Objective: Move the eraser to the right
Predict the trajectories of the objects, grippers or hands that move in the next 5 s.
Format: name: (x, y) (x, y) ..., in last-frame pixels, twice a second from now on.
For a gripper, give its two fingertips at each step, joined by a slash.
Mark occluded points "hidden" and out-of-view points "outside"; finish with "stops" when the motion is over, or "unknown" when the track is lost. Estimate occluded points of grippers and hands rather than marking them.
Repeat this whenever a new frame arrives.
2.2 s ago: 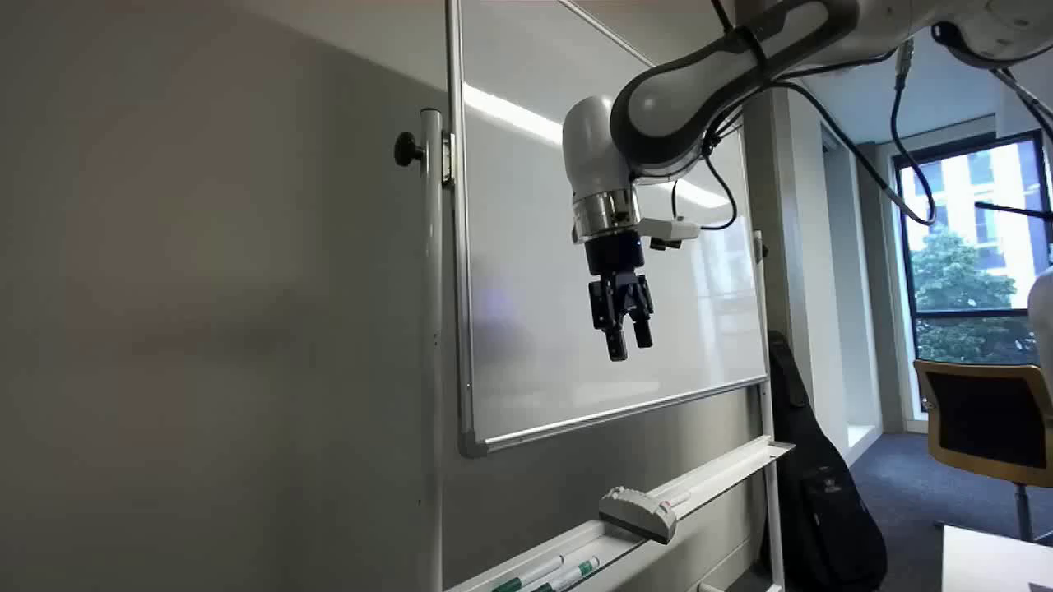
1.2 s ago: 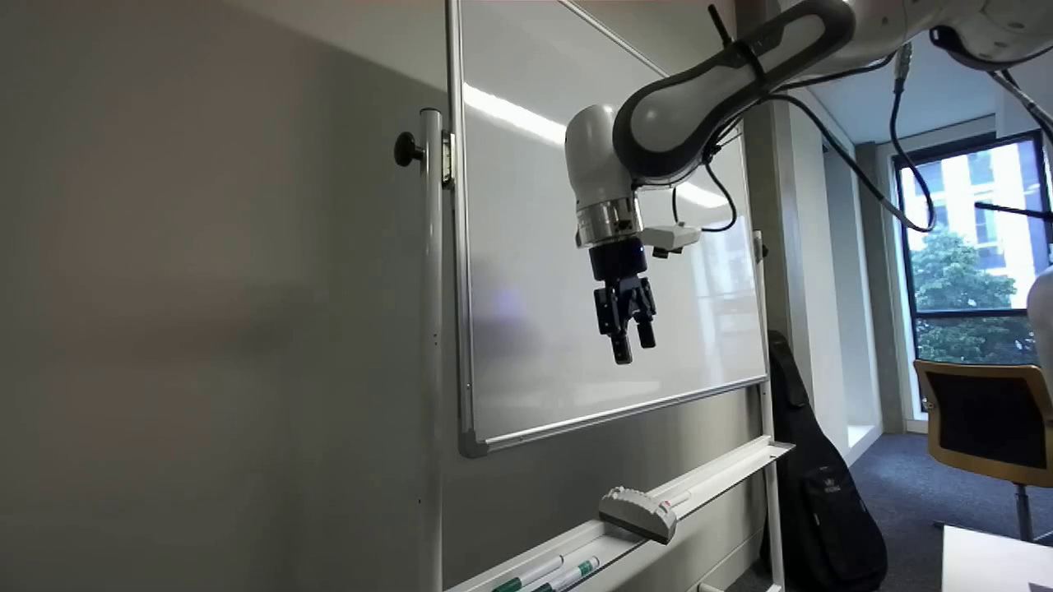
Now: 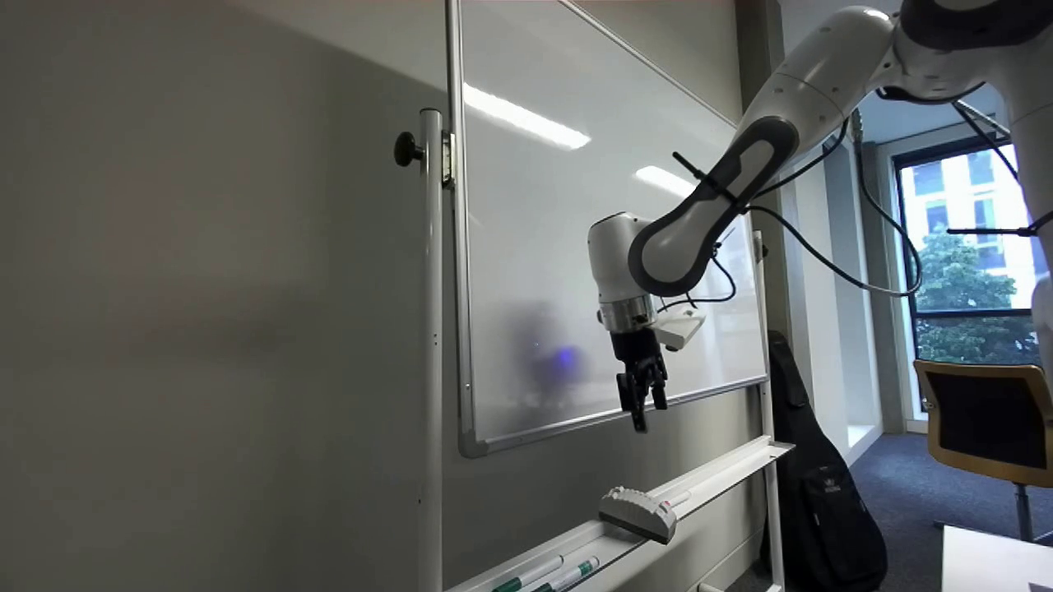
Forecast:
gripper: (660, 410)/(642, 432) (666, 426)/(649, 449) (654, 459)/(639, 482) (664, 475)/(649, 499) (666, 478)/(651, 502) (671, 494)/(654, 520) (663, 498)/(645, 523) (651, 488)/(633, 511) (648, 468)/(629, 488) stops

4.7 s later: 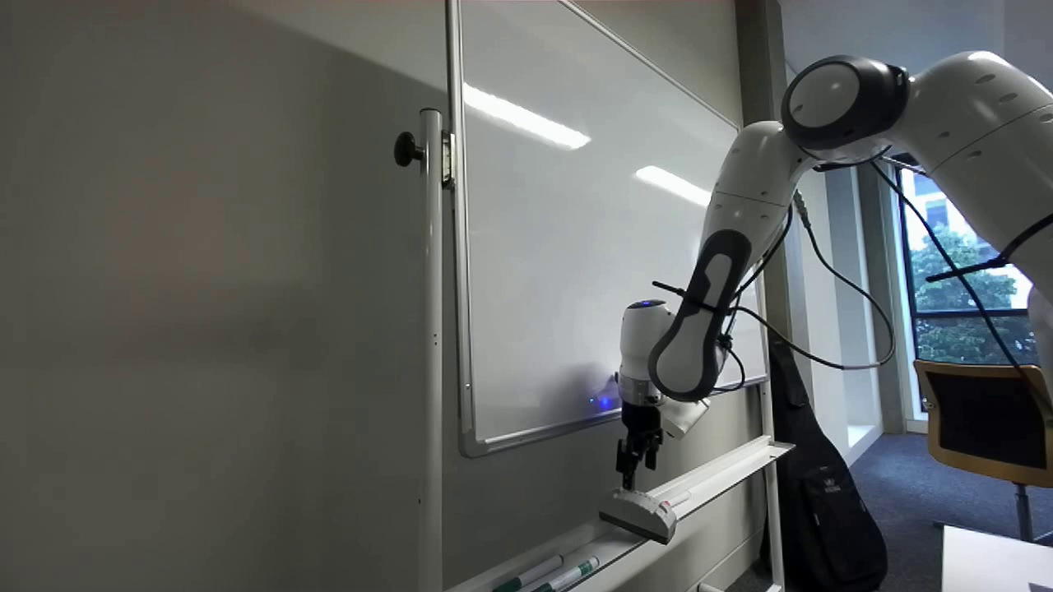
grey whiteboard eraser: (637, 515) (637, 515) (637, 515) (637, 515) (637, 515) (637, 515) (638, 515) (642, 508) (652, 475) (677, 446) (708, 431)
gripper: (648, 468)/(629, 489) (648, 468)/(629, 489) (648, 468)/(628, 489) (654, 477)/(634, 498) (656, 490)/(635, 511) (655, 497)/(634, 517) (652, 505)/(637, 520) (654, 501)/(640, 514) (658, 465)/(644, 476) (689, 438)/(677, 449) (719, 421)/(706, 432)

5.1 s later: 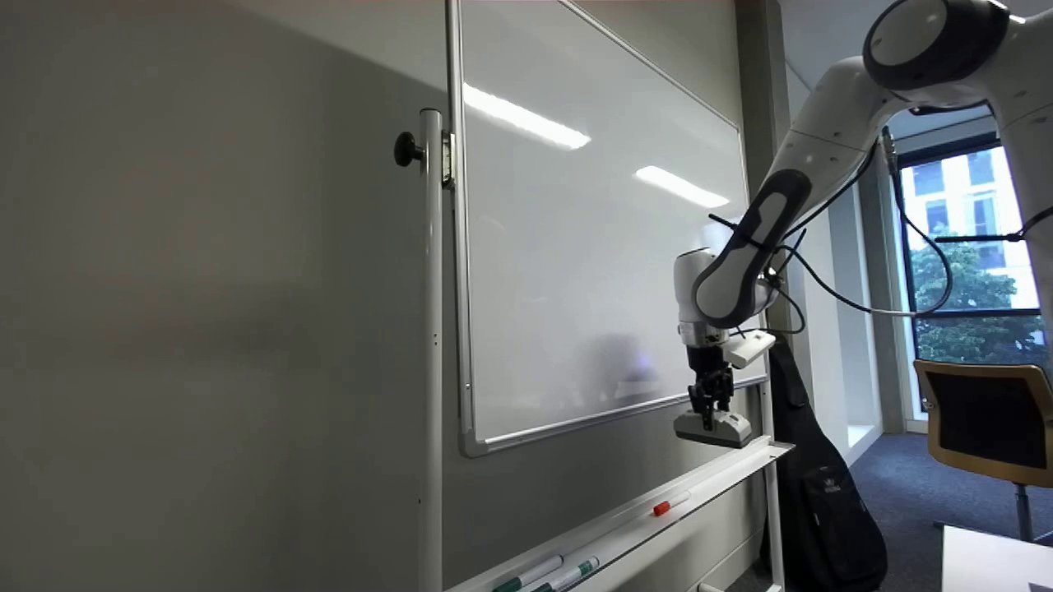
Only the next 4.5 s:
grey whiteboard eraser: (712, 429) (722, 448) (705, 455) (698, 461) (699, 467) (700, 473) (703, 476) stops
gripper: (724, 420)/(710, 431) (733, 438)/(720, 449) (716, 451)/(701, 461) (711, 449)/(693, 457) (713, 460)/(696, 469) (710, 463)/(694, 472) (713, 457)/(688, 471) (718, 461)/(691, 475) (709, 437)/(683, 449) (709, 424)/(689, 429)

